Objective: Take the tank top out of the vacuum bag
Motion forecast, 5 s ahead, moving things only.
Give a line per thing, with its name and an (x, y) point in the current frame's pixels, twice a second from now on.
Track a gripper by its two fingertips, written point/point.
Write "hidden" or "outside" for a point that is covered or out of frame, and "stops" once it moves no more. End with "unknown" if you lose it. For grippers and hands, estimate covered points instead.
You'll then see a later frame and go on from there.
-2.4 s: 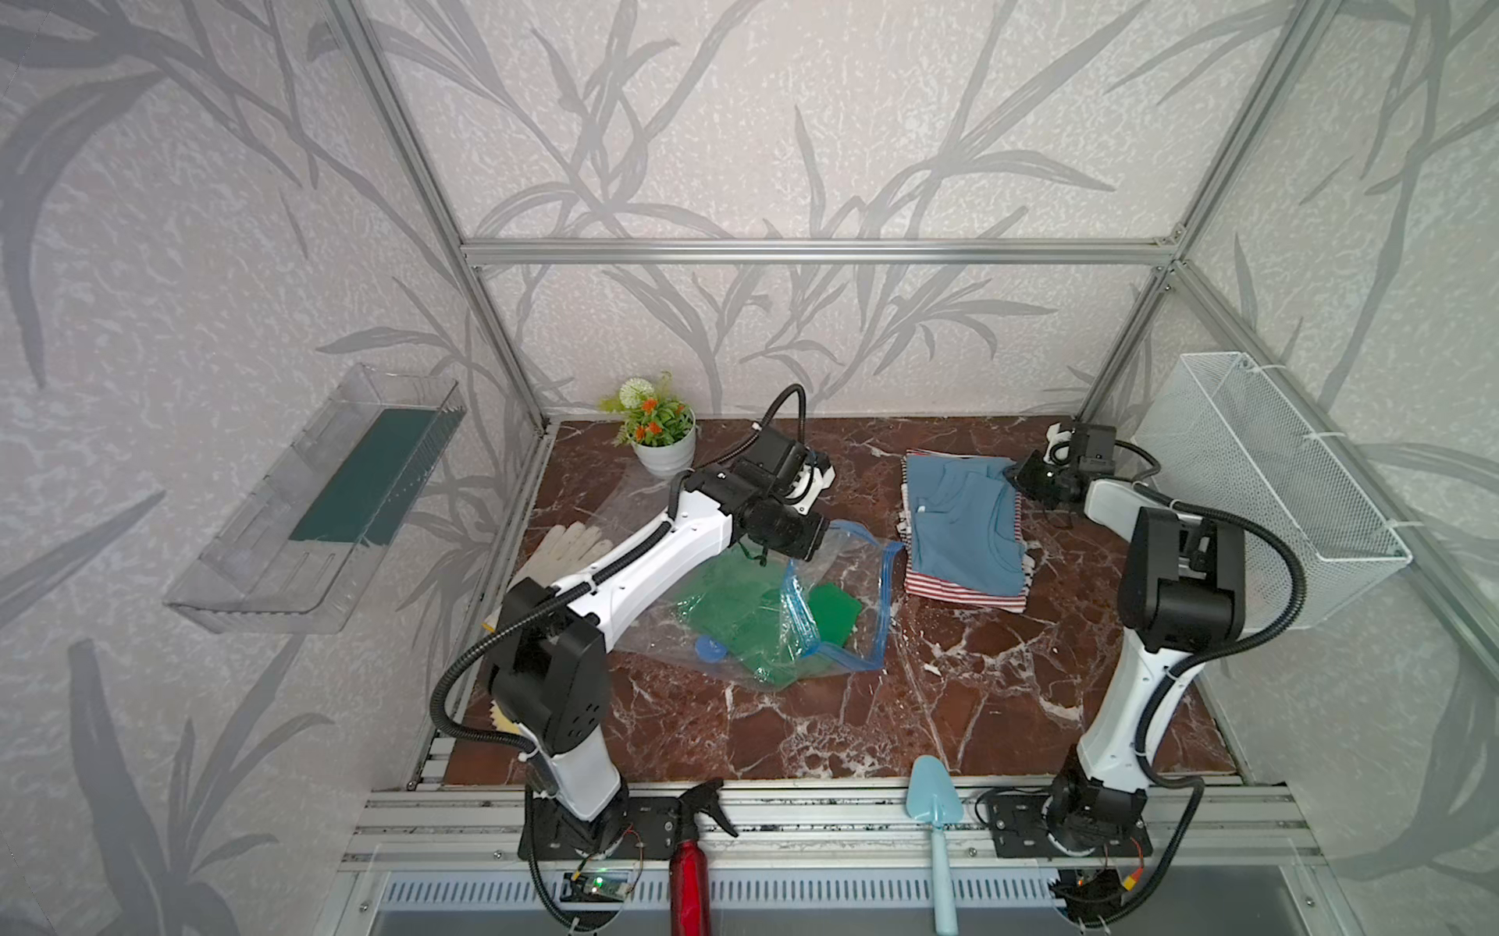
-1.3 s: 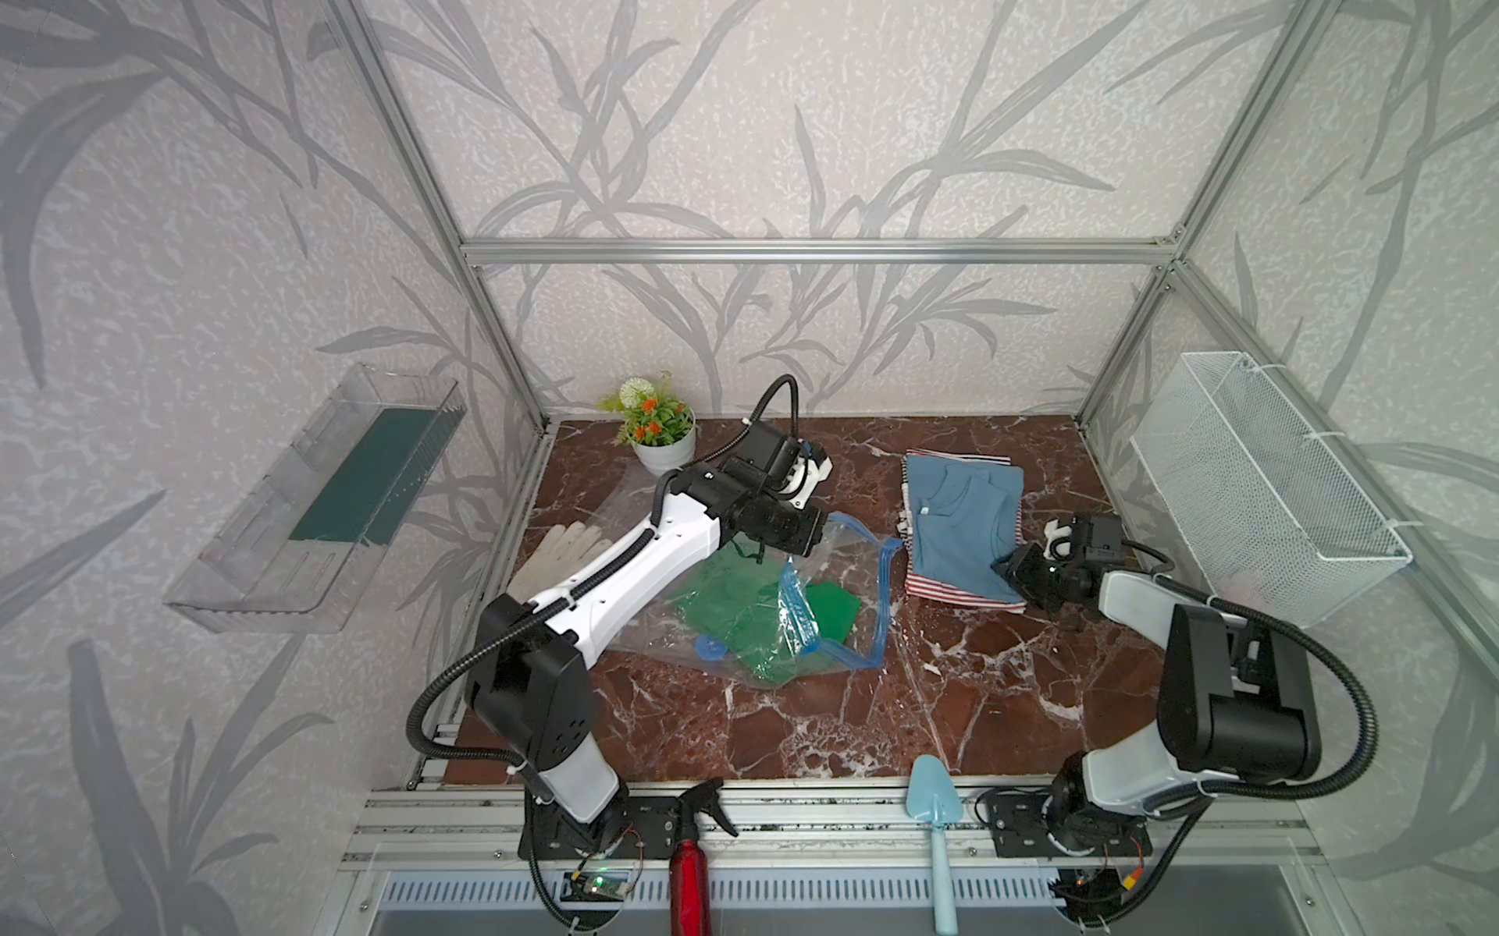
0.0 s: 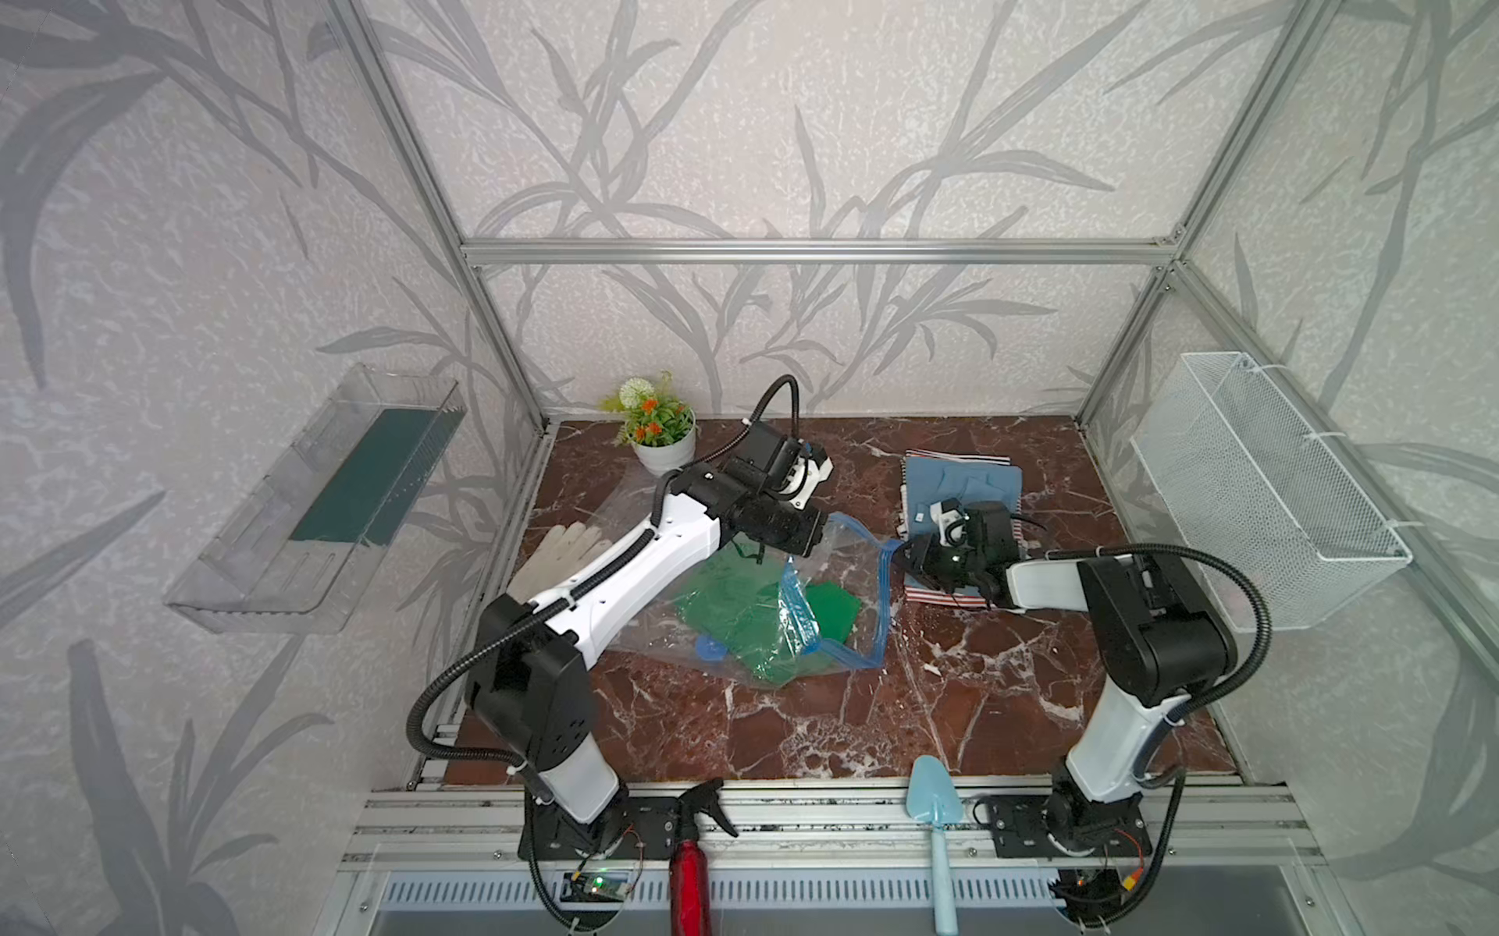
robot's left gripper: (818, 537)/(819, 537) (818, 537)/(819, 537) (817, 536)/(818, 537) (817, 537)/(818, 538) (817, 545)/(818, 545) (818, 538)/(820, 538) (818, 531)/(819, 532) (820, 528)/(821, 529) (829, 527)/(830, 528) (860, 484)/(860, 484) (840, 510)/(841, 511)
robot's right gripper: (888, 554)/(898, 563) (886, 494)/(897, 503) (885, 511)/(896, 520) (932, 476)/(941, 487) (963, 469)/(971, 481) (979, 473)/(990, 487) (979, 551)/(1014, 568) (917, 611)/(945, 621) (873, 604)/(902, 613) (847, 565)/(873, 573) (836, 593)/(859, 598)

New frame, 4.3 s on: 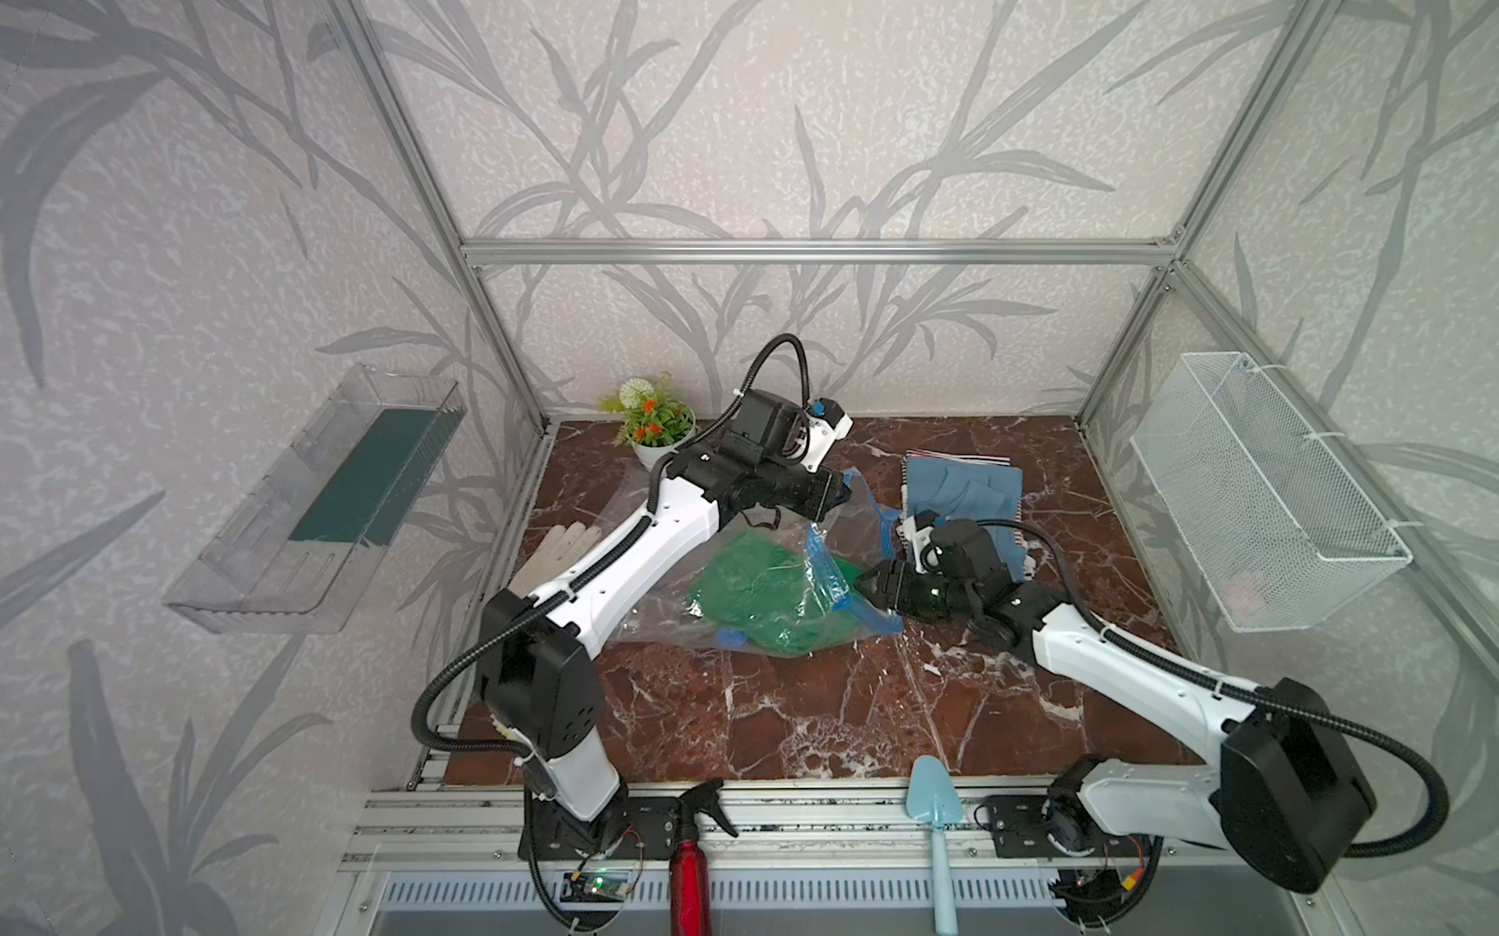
green tank top: (775, 594) (775, 596) (775, 597) (775, 597) (775, 597) (777, 597) (794, 590) (839, 578) (865, 577) stops
robot's left gripper: (848, 494)/(849, 495) (849, 505)/(850, 505) (840, 510)/(841, 510) (853, 516)/(854, 516) (872, 528)/(872, 528) (862, 520)/(863, 521) stops
robot's right gripper: (855, 583)/(882, 592) (842, 575)/(866, 583) (830, 606)/(854, 608) (838, 614)/(866, 620) (834, 607)/(849, 612) (840, 606)/(842, 606) (848, 584)/(850, 585) (888, 560)/(890, 560) (933, 569)/(935, 569) (917, 569)/(942, 580) (908, 563)/(924, 568)

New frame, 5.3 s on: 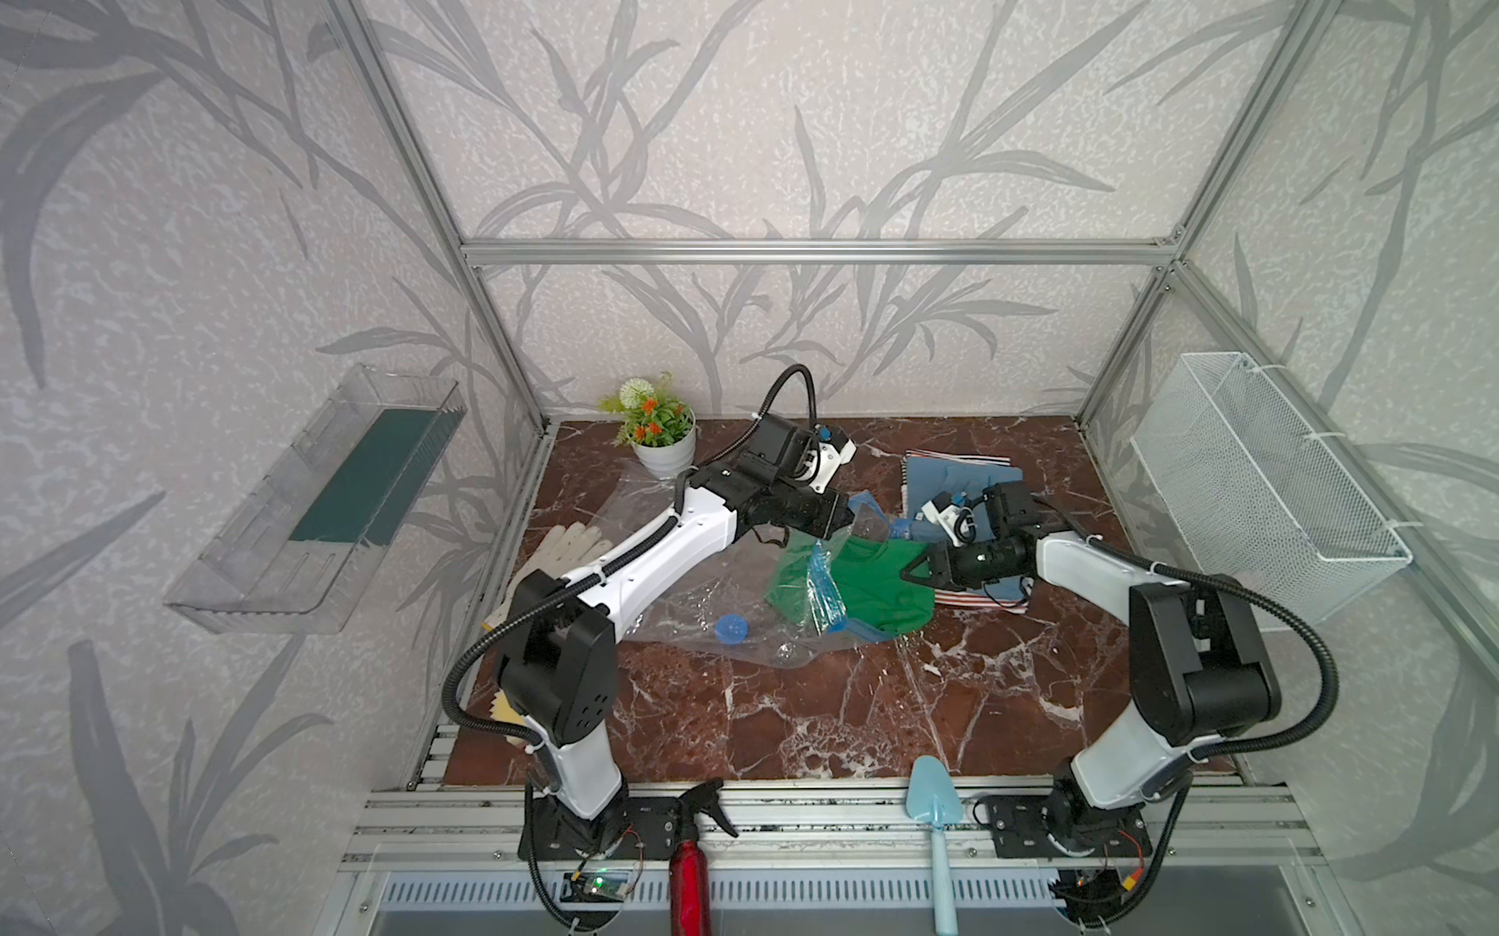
green tank top: (855, 583) (866, 587) (888, 576) (915, 566) (935, 555) (977, 516) (981, 465) (981, 440) (973, 465) (964, 491) (967, 509)
robot's left gripper: (851, 517)/(851, 517) (849, 517)/(850, 517) (847, 517)/(848, 518) (847, 517)/(848, 517) (825, 505)/(826, 505) stops
robot's right gripper: (900, 575)/(908, 576) (912, 580)/(914, 580) (919, 552)/(921, 552) (938, 531)/(940, 532) (956, 517)/(958, 519) (994, 467)/(995, 470) (1014, 403)/(1014, 406) (1002, 387)/(1003, 390) (976, 365)/(977, 368) (977, 488)/(978, 491) (1007, 548)/(1008, 551)

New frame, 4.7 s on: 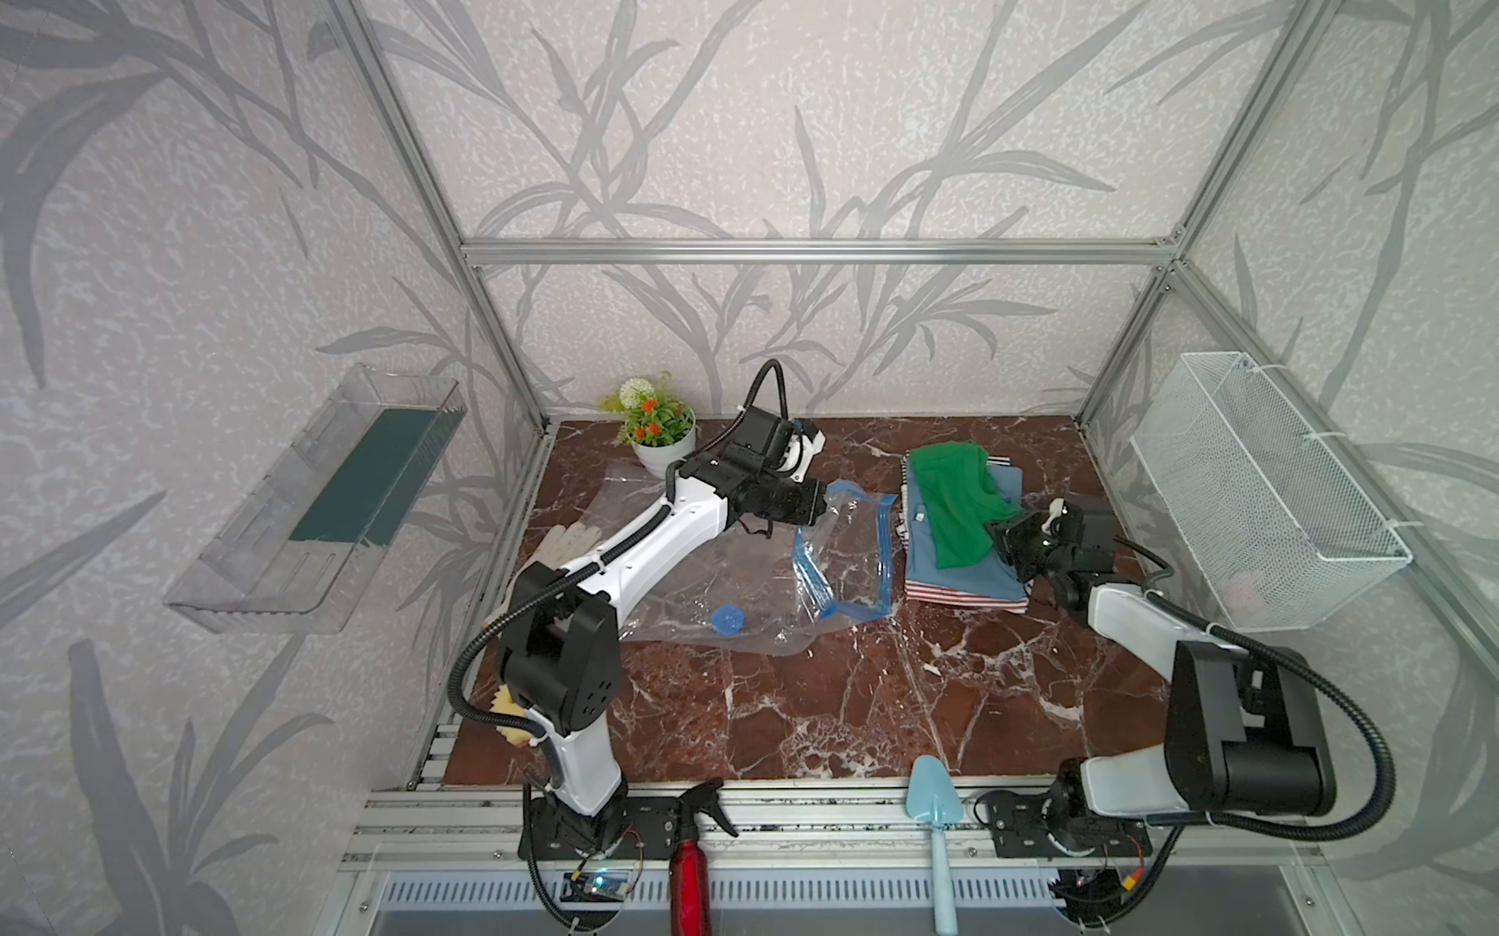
green tank top: (960, 501) (972, 514) (978, 521) (978, 519) (981, 519) (983, 519) (986, 518) (973, 519) (963, 521) stops
robot's right gripper: (987, 523)/(988, 526) (1020, 557)/(1021, 560) (1027, 554)/(1054, 576) (950, 567)/(981, 568) (939, 560)/(970, 556) (954, 560)/(957, 560) (960, 534)/(961, 534) (930, 528)/(932, 529) (914, 535)/(935, 539) (1003, 513)/(1020, 525) (993, 487)/(1006, 497)

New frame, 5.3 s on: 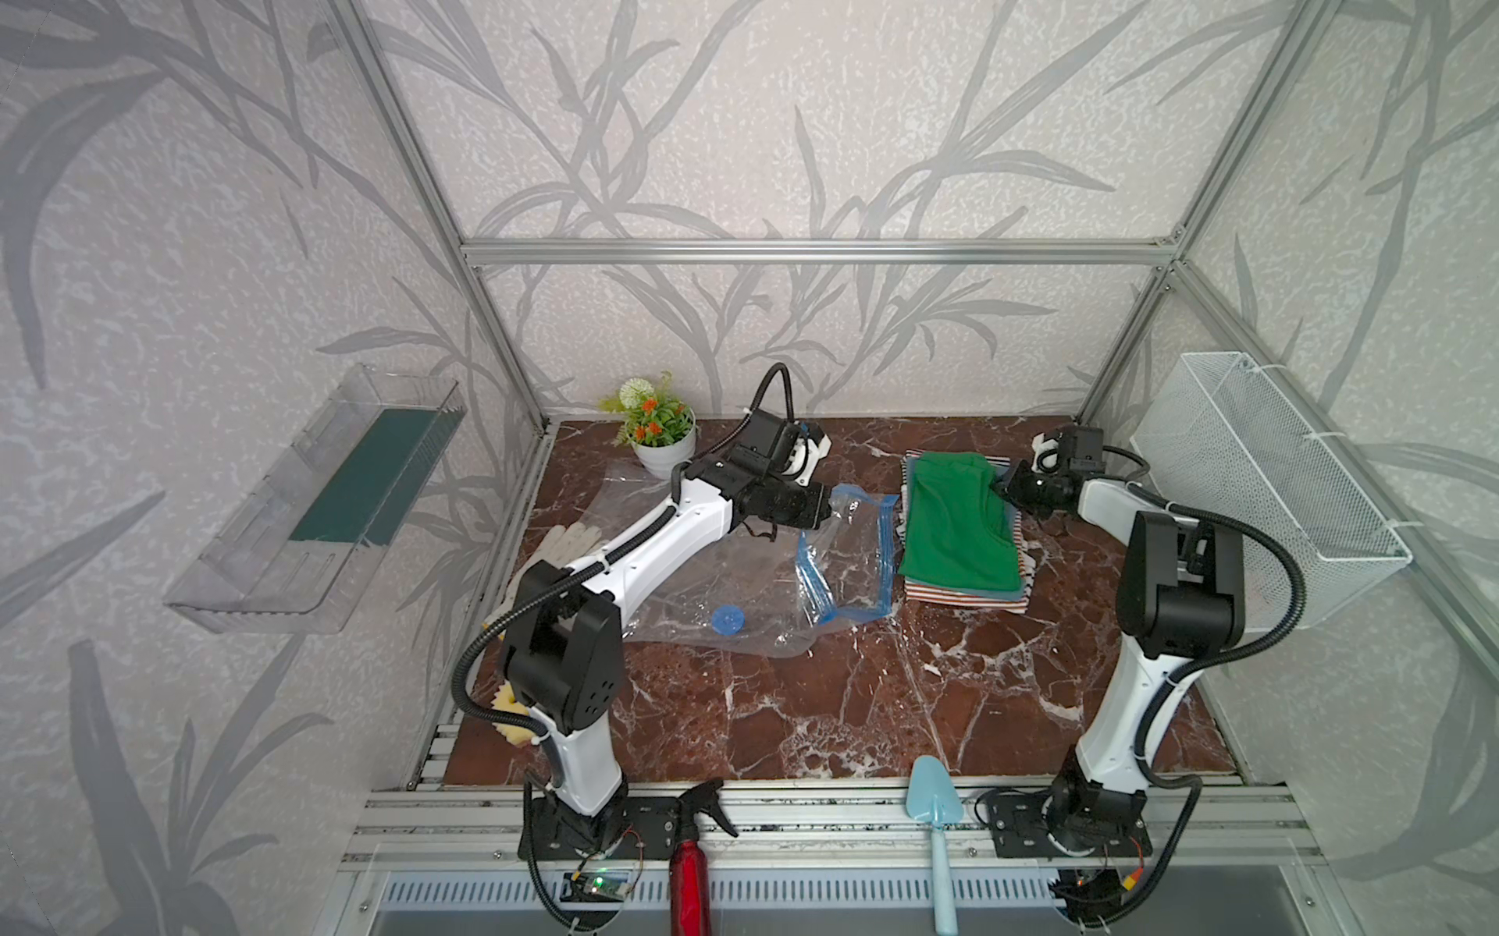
robot's right gripper: (992, 483)/(1000, 489) (983, 484)/(984, 484) (962, 466)/(964, 466) (978, 472)/(1002, 474) (988, 479)/(1005, 483) (973, 485)/(985, 488) (966, 486)/(967, 486) (968, 475)/(969, 475) (984, 467)/(996, 466) (1013, 495)/(1040, 499) (1007, 552)/(1028, 561)

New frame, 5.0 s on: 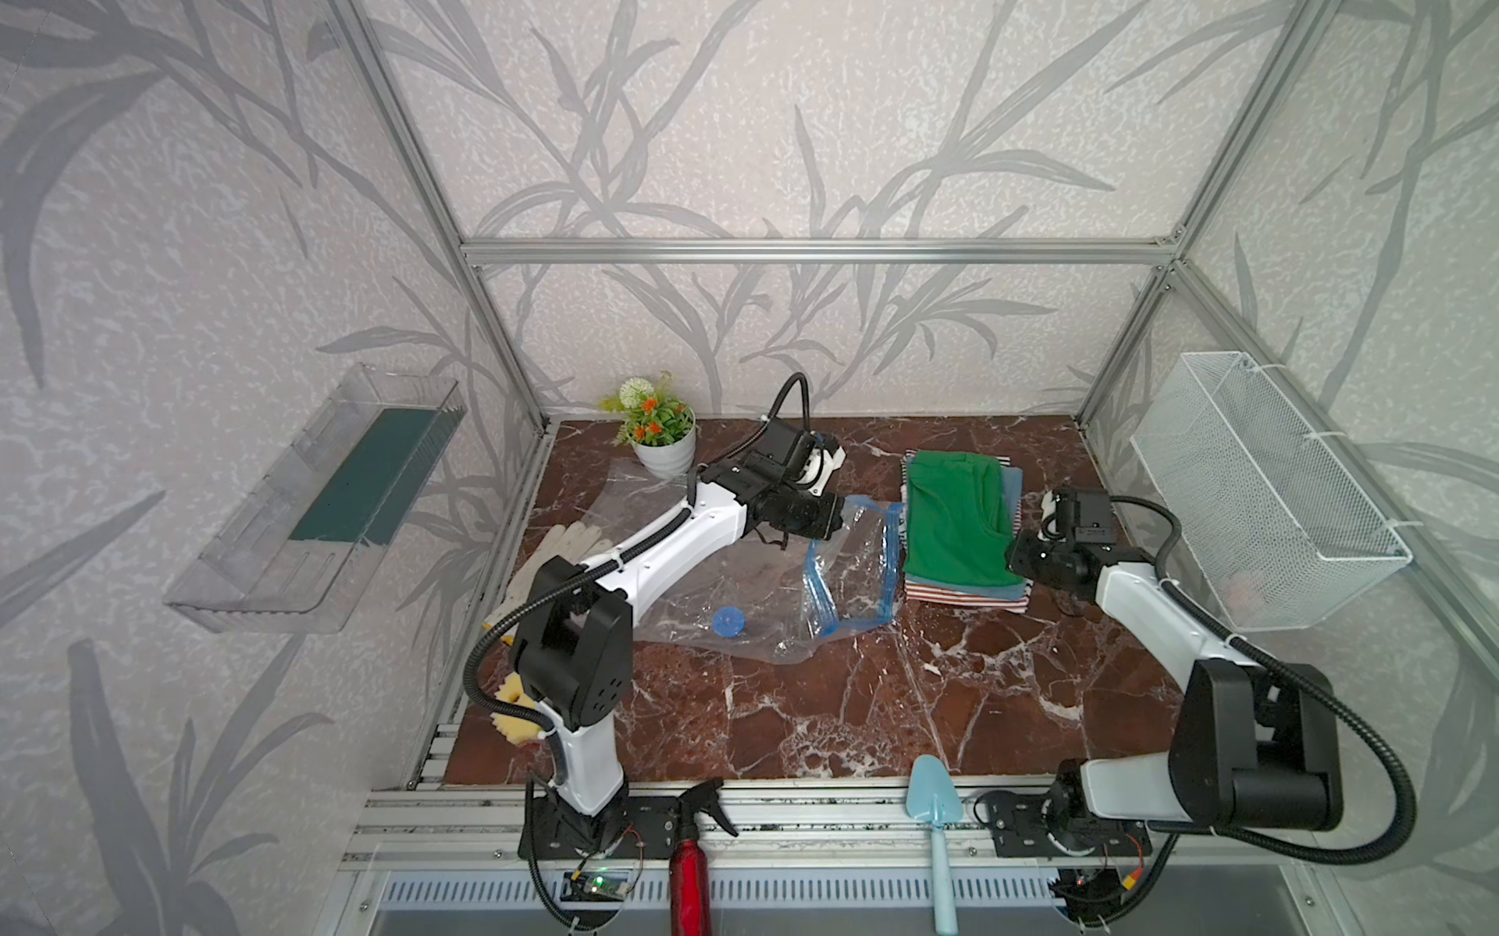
clear vacuum bag with blue zipper: (740, 571) (740, 571) (740, 571) (740, 571) (740, 571) (740, 571) (740, 571) (740, 571) (740, 571) (740, 560) (742, 540)
robot's left gripper: (841, 525)/(842, 525) (841, 527)/(842, 527) (841, 526)/(842, 527) (841, 527)/(842, 527) (841, 527)/(842, 528) (841, 527)/(842, 528) (841, 527)/(842, 527) (839, 527)/(840, 527) (839, 526)/(840, 526) (832, 500)/(833, 500) (824, 471)/(825, 472)
robot's right gripper: (1007, 552)/(1028, 561) (1020, 585)/(1021, 586) (1022, 579)/(1041, 591) (960, 501)/(968, 510) (967, 506)/(973, 515) (926, 481)/(934, 489) (905, 502)/(912, 511) (936, 462)/(944, 472) (958, 463)/(965, 473) (984, 451)/(993, 464) (990, 531)/(1021, 549)

